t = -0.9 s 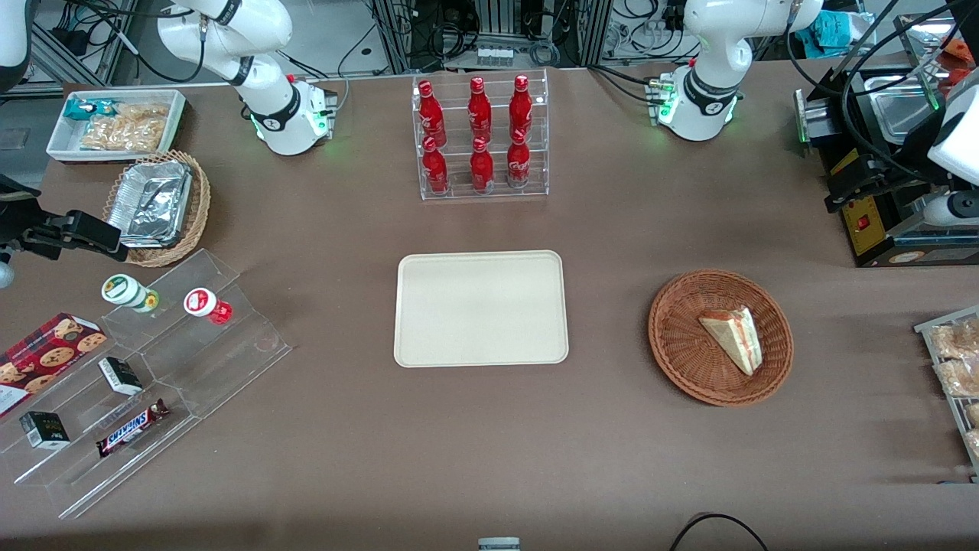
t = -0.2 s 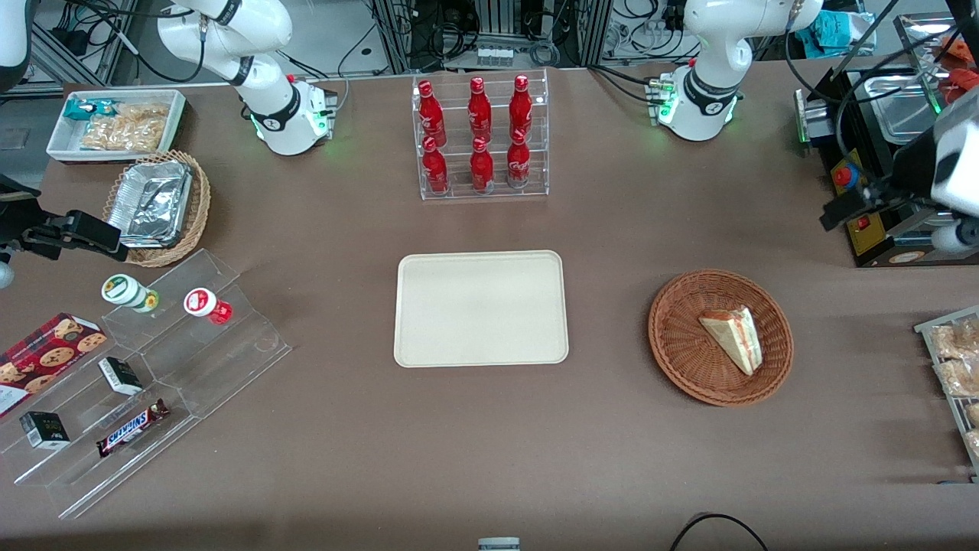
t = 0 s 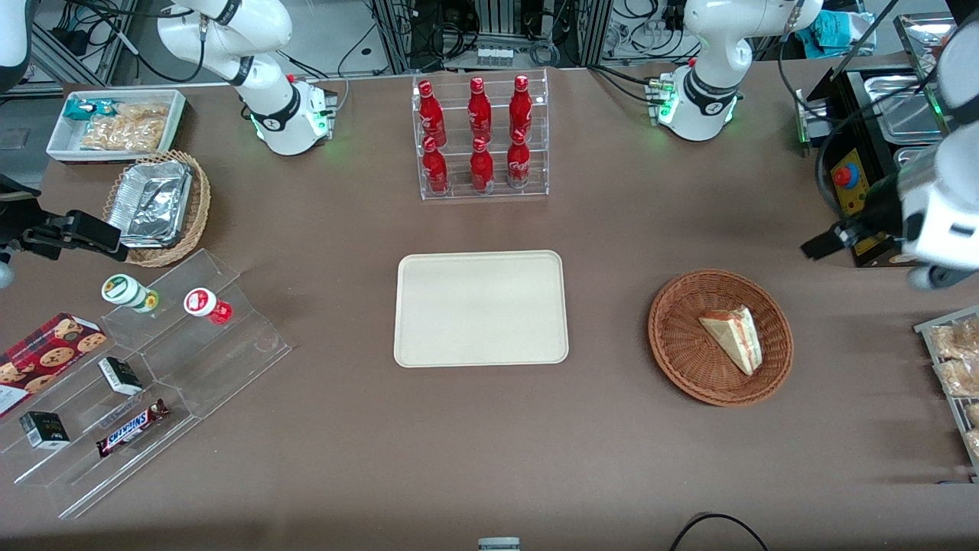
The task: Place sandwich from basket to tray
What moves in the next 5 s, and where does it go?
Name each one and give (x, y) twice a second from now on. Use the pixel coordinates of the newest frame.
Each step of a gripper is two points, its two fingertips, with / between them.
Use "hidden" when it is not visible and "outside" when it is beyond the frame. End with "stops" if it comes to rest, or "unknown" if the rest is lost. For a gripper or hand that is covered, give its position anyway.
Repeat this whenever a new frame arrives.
triangular sandwich: (734, 337) (734, 337) (734, 337) (734, 337) (713, 336) (625, 325) (528, 312) (496, 308) (487, 306) stops
gripper: (808, 251)/(856, 223) (751, 305)/(786, 276) (729, 326)/(757, 296) (721, 337)/(746, 309) (716, 333)/(727, 322) (618, 303)/(631, 297) (510, 289)/(524, 287) (483, 291)/(497, 289) (469, 293)/(509, 287) (570, 290)/(619, 280) (701, 267)/(755, 258)

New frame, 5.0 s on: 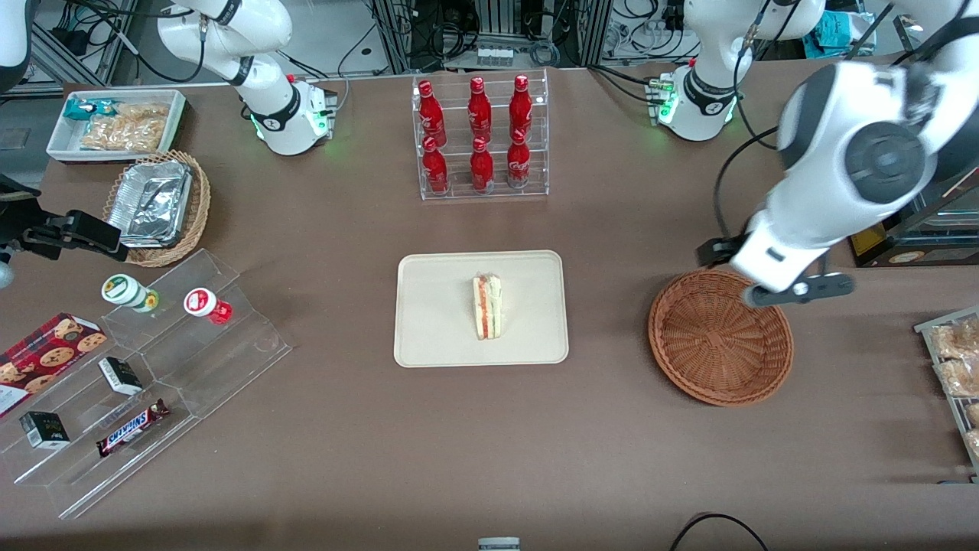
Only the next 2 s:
gripper: (709, 264)/(764, 255) (772, 237)/(831, 228) (797, 229)/(857, 217) (806, 228)/(865, 216) (808, 220)/(870, 212)

